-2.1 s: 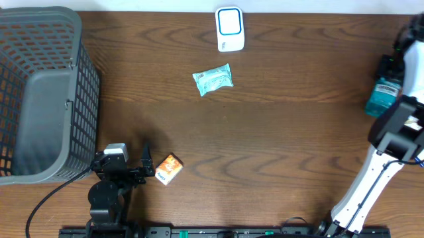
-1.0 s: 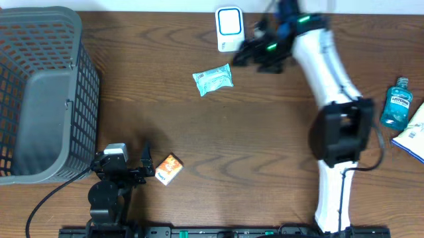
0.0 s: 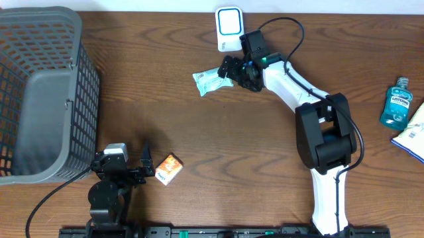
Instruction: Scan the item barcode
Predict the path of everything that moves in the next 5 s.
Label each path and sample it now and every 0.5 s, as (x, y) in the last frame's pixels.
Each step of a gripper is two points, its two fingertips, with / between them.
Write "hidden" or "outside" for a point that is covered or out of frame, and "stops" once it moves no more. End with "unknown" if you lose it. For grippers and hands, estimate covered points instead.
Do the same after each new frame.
light teal wipes packet: (213, 79) (211, 76) (220, 81) (221, 81) (220, 80) (218, 78) (222, 80) (222, 81) (219, 91) (219, 94) (217, 96)
right gripper: (220, 76)/(227, 58) (221, 85)/(225, 67) (231, 96)/(237, 70) (228, 97)/(233, 70) (225, 84)/(225, 63) (227, 93)/(226, 66) (225, 100)/(223, 72) (223, 88)/(219, 66) (223, 100)/(219, 78) (218, 101)/(214, 78) (212, 103)/(213, 79)

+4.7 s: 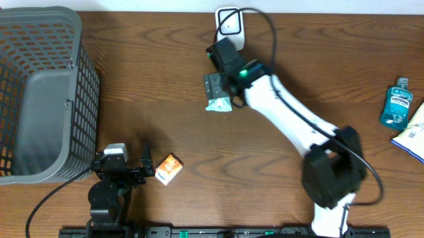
light teal wipes packet: (219, 94) (215, 98) (215, 95) (213, 110) (219, 139) (229, 163) (232, 161) (209, 99) (225, 27) (233, 24) (229, 20)
right gripper: (215, 99)/(211, 77) (209, 106)/(214, 80) (210, 104)/(219, 78) (213, 116)/(218, 103) (229, 141)/(231, 136) (245, 154)/(245, 149) (246, 150)/(245, 146) (224, 105)/(223, 100) (225, 43)/(225, 39) (229, 36)/(229, 33) (227, 30)/(227, 28)

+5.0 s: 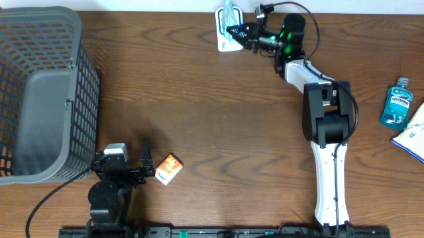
light teal wipes packet: (229, 20) (229, 25) (307, 15) hidden (368, 85) stops
small orange tissue pack: (169, 169) (169, 169) (169, 169) (169, 169) (169, 169) (169, 169) (169, 169) (169, 169) (169, 169) (179, 166) (196, 162)
right gripper: (227, 30)/(227, 28) (228, 40)/(228, 37) (301, 30)/(303, 26) (366, 81)/(370, 78) (342, 73)/(371, 91) (252, 91)/(278, 56) (194, 146)/(196, 117) (168, 177)/(159, 155) (170, 174)/(165, 153) (182, 168)/(180, 152) (201, 160)/(201, 151)

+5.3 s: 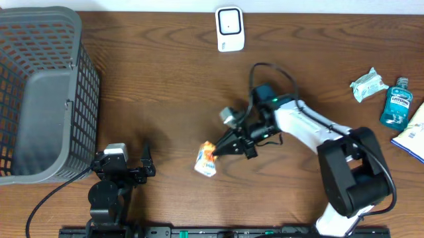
small orange tissue pack: (207, 159) (208, 150) (212, 145) (218, 122) (224, 91) (229, 60) (228, 28) (226, 12) (242, 26) (309, 72) (363, 111)
right gripper: (213, 155)/(214, 150) (217, 141)/(215, 137) (223, 136)/(222, 130) (228, 117)/(227, 112) (232, 92)/(231, 87) (235, 67)/(234, 62) (232, 40)/(232, 36) (230, 26)/(231, 21) (245, 36)/(246, 31) (306, 78)/(316, 76) (355, 103)/(371, 111)

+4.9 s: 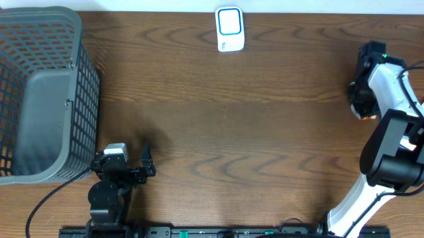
small orange tissue pack: (363, 108) (363, 119) stops
right gripper: (355, 111)/(371, 111) (352, 71)/(370, 112) (337, 87)/(354, 66) (337, 91)/(353, 70) (329, 105)/(350, 91) (316, 124)/(350, 126) (311, 131)/(345, 134) (310, 133)/(349, 134) stops

